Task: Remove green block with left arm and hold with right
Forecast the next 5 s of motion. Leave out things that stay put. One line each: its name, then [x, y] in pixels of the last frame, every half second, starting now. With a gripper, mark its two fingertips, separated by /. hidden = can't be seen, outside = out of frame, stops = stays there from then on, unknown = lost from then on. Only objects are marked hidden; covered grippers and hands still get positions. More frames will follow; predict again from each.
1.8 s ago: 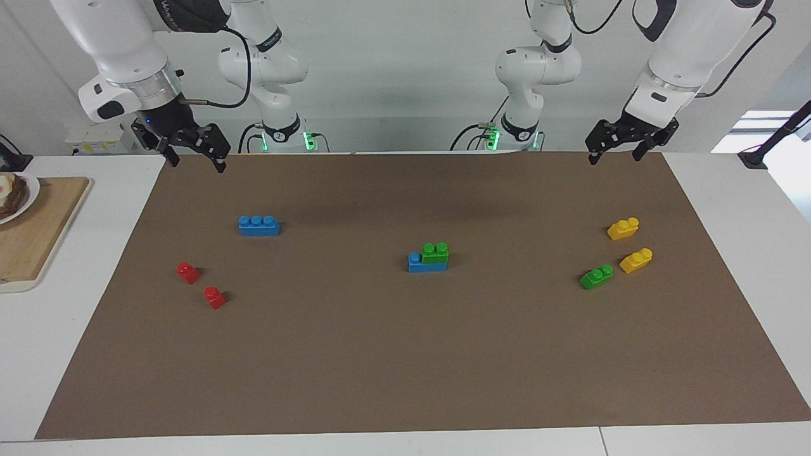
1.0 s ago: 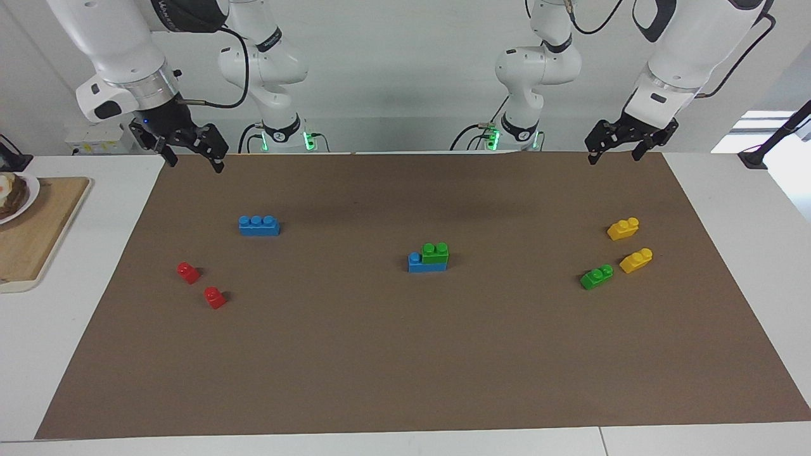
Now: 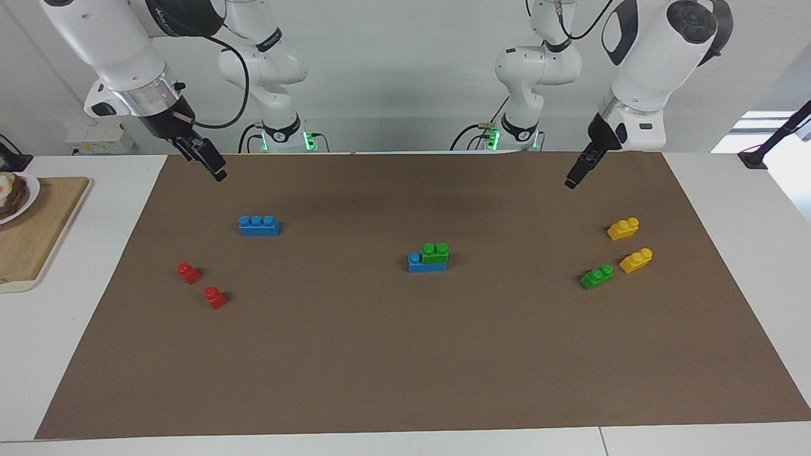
robot's left gripper: [573, 185]/[591, 162] [547, 192]/[545, 163] [489, 204]/[487, 174] [489, 227]/[481, 197] [480, 250]/[470, 219] [461, 251]/[451, 221] [455, 261]/[443, 232] [454, 267]/[442, 239] [452, 270]/[440, 242] [446, 268]/[435, 240] [446, 268]/[435, 240]
robot's right gripper: [192, 158]/[221, 177] [233, 154]/[241, 184] [283, 175]/[282, 207] [332, 209]/[331, 241] [354, 221]/[353, 251] [371, 226]/[371, 255] [388, 227]/[389, 255] [396, 236]/[398, 264] [401, 235]/[405, 263] [406, 241]/[410, 269] [412, 244]/[417, 271]

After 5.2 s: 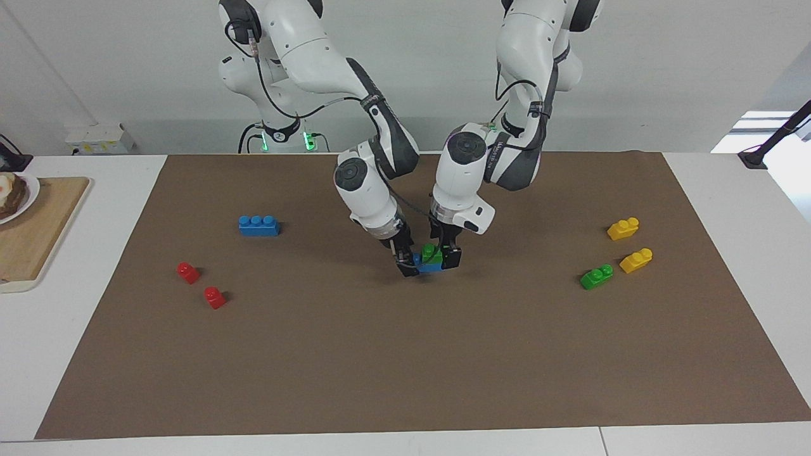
green block: [435, 253] [435, 253] [435, 253] [434, 252] [431, 251] [432, 251] [433, 247] [467, 222] [534, 197] [572, 190] [589, 207]
long blue block: [427, 262] [427, 262] [427, 262] [427, 262] [426, 262] [426, 262] [426, 262] [426, 262] [422, 268] [383, 274] [322, 276]
robot's left gripper: [446, 268]/[435, 240] [446, 268]/[434, 240] [446, 268]/[435, 240] [444, 267]/[433, 239] [439, 262]/[431, 241] [439, 260]/[435, 249] [439, 257]/[436, 247] [469, 233]/[466, 222] [549, 204]/[549, 193] [574, 199]/[582, 192] [584, 213]/[596, 211]
robot's right gripper: [411, 247]/[416, 274] [409, 250]/[413, 277] [410, 254]/[414, 276] [412, 262]/[414, 272] [410, 263]/[412, 273] [410, 263]/[412, 273] [410, 263]/[412, 273] [409, 264]/[411, 274] [409, 267]/[411, 278] [367, 275]/[369, 286] [304, 281]/[306, 292]

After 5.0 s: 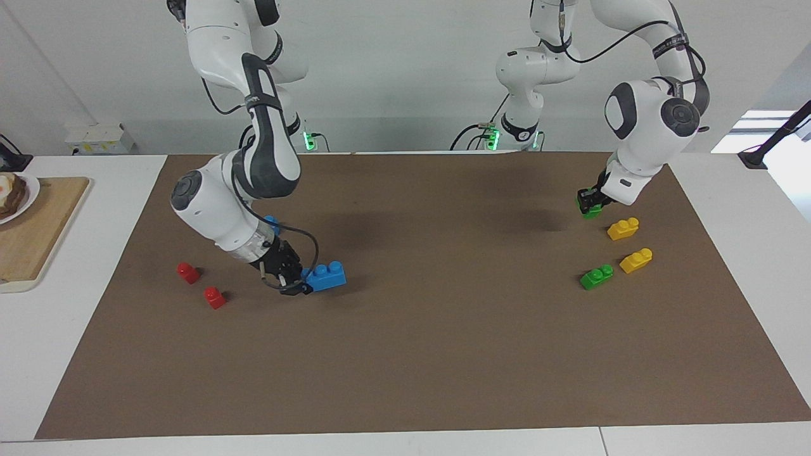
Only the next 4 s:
green block: [590, 205] [578, 226] stops
long blue block: [326, 276] [289, 277] [267, 273] stops
robot's left gripper: [585, 211]/[596, 208] [573, 231]/[584, 229] [572, 235]/[582, 232] [567, 237]/[584, 232] [570, 232]/[599, 222] [592, 208]/[624, 198] [613, 166]/[650, 158] [613, 164]/[651, 157] [605, 163]/[644, 157]
robot's right gripper: [309, 280]/[311, 291] [272, 280]/[273, 291] [254, 273]/[253, 284] [250, 273]/[249, 284] [250, 269]/[248, 287] [247, 259]/[242, 288] [232, 238]/[233, 267] [231, 215]/[251, 235] [193, 195]/[231, 203]

